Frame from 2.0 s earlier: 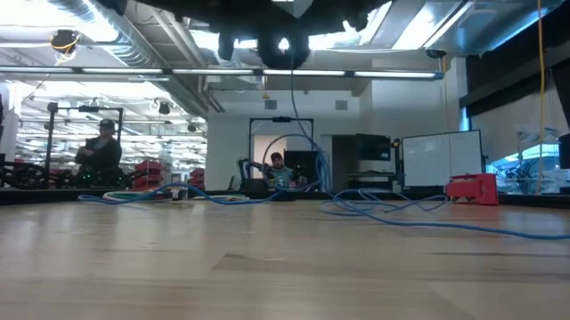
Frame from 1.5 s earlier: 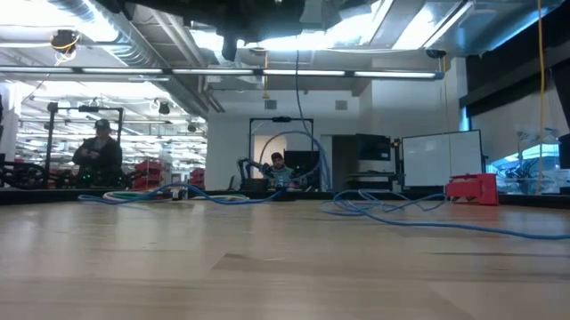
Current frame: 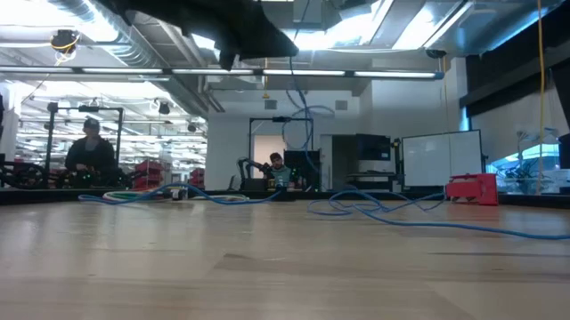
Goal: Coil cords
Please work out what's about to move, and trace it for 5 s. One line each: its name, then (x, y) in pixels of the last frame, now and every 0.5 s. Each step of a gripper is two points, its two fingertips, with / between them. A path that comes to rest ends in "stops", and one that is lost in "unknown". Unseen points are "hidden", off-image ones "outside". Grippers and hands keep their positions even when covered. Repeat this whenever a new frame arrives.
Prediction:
black spool: hidden hidden hidden (344, 13) (316, 49) (287, 51) (270, 21) hidden hidden hidden hidden
blue cord: (310, 158) (306, 160) (303, 162) (299, 164) (310, 158) (318, 150) (323, 142) (330, 137) (336, 133) stops
robot's left gripper: (294, 69)/(294, 69) (296, 65)/(296, 65) (295, 69)/(295, 69) (276, 66)/(277, 66) (282, 38)/(282, 38) (291, 30)/(291, 30) (298, 22)/(298, 22) (300, 12)/(300, 12) outside outside outside
robot's right gripper: outside outside outside outside (314, 68)/(314, 68) (286, 30)/(286, 30) outside outside outside outside outside

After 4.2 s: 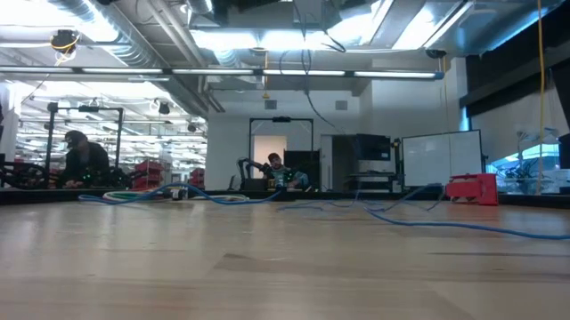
blue cord: (338, 131) (338, 132) (347, 131) (339, 131) (337, 130) (337, 132) (337, 135) (338, 137) (353, 140) (390, 141) (386, 137)
robot's left gripper: outside outside (298, 4)/(301, 1) (295, 19)/(301, 15) (295, 38)/(298, 36) (294, 47)/(298, 47) (281, 84)/(281, 84) (266, 111)/(266, 112) (262, 118)/(263, 121) (272, 50)/(275, 47) (311, 16)/(317, 9)

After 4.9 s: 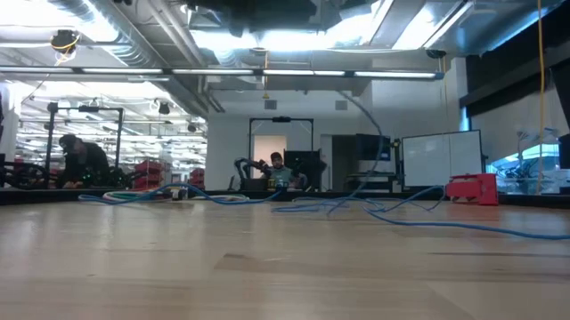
black spool: hidden hidden hidden hidden hidden hidden hidden (318, 40) (298, 37) (274, 33) hidden
blue cord: (380, 139) (408, 132) (423, 133) (393, 137) (387, 138) (371, 138) (340, 137) (332, 137) (335, 136) (340, 134) (356, 135)
robot's left gripper: (308, 17)/(314, 11) (314, 1)/outside (311, 10)/(314, 2) (306, 4)/outside (321, 11)/(325, 3) (313, 38)/(313, 38) (282, 46)/(282, 46) (268, 40)/(268, 40) (271, 13)/(271, 13) (289, 13)/(289, 13) (290, 17)/(290, 17)
robot's right gripper: outside outside outside outside outside outside outside (323, 6)/(323, 6) (308, 52)/(309, 52) (277, 39)/(277, 39) (278, 1)/(278, 1)

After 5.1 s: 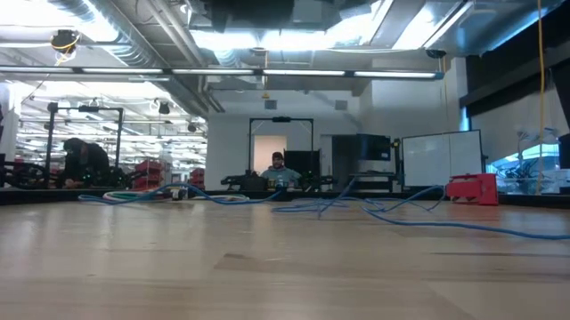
black spool: hidden hidden hidden hidden (330, 50) (316, 92) (293, 52) hidden hidden hidden hidden
blue cord: (361, 135) (362, 133) (313, 142) (252, 151) (262, 151) (284, 151) (316, 147) (344, 138) (293, 145) (318, 138) (344, 132)
robot's left gripper: (291, 15)/(291, 15) (289, 20)/(290, 20) (278, 54)/(278, 54) (267, 63)/(267, 63) (268, 56)/(269, 56) (294, 27)/(294, 27) (314, 32)/(315, 32) (315, 31)/(315, 31) (313, 39)/(314, 39) (298, 82)/(299, 82) (320, 70)/(322, 65)
robot's right gripper: outside outside outside outside (345, 64)/(346, 64) (322, 80)/(322, 80) (302, 42)/(302, 42) outside outside outside outside

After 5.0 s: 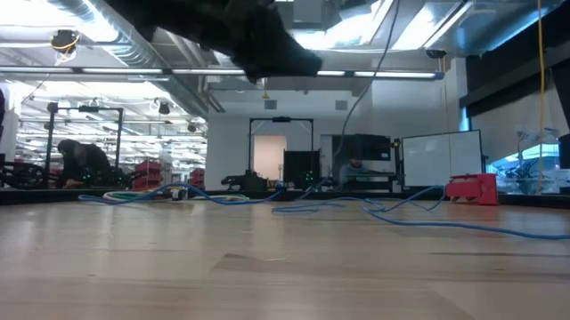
black spool: hidden hidden hidden hidden (351, 15) (338, 65) (315, 121) (292, 72) (293, 57) (311, 63) (319, 92)
blue cord: (344, 132) (350, 132) (350, 132) (332, 134) (272, 139) (256, 142) (282, 141) (287, 136) (278, 132) (261, 128) (250, 128)
robot's left gripper: (320, 70)/(322, 65) (373, 88)/(382, 79) (382, 93)/(389, 86) (365, 114)/(365, 114) (280, 114)/(280, 115) (260, 80)/(260, 80) (286, 43)/(286, 43) (299, 49)/(299, 49) (294, 78)/(294, 78) (277, 96)/(278, 96) (276, 97)/(277, 97)
robot's right gripper: outside outside outside outside outside (358, 81)/(359, 81) (318, 115)/(318, 115) (298, 56)/(298, 56) (299, 16)/(299, 17) (323, 8)/(323, 8) (333, 83)/(333, 83)

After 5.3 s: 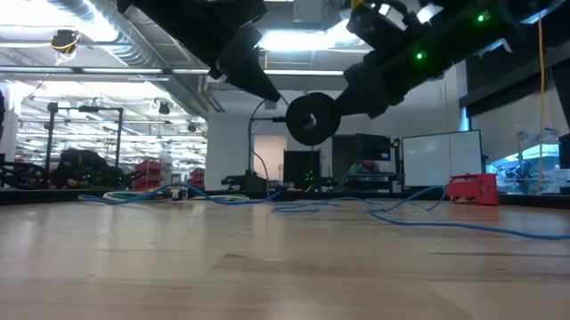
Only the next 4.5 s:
black spool: (313, 119) (314, 122) (314, 123) (314, 100) (316, 69) (317, 69) (324, 69) (344, 83) (340, 97) (329, 111)
blue cord: (250, 129) (234, 138) (264, 153) (323, 159) (322, 149) (323, 149) (318, 148) (284, 143) (283, 142) (290, 142)
robot's left gripper: (277, 96)/(277, 96) (258, 116)/(258, 116) (244, 130)/(245, 133) (270, 137)/(271, 140) (307, 139)/(309, 142) (325, 150)/(328, 153) (316, 162)/(317, 162) (294, 141)/(294, 141) (302, 93)/(302, 93) (333, 69)/(333, 69)
robot's right gripper: (329, 115)/(329, 115) (331, 121)/(331, 121) (330, 121)/(330, 120) (328, 96)/(329, 96) (332, 71)/(332, 71) (332, 72)/(332, 72) (341, 54)/(341, 54) (360, 73)/(361, 73) (356, 129)/(356, 129) (346, 118)/(346, 118)

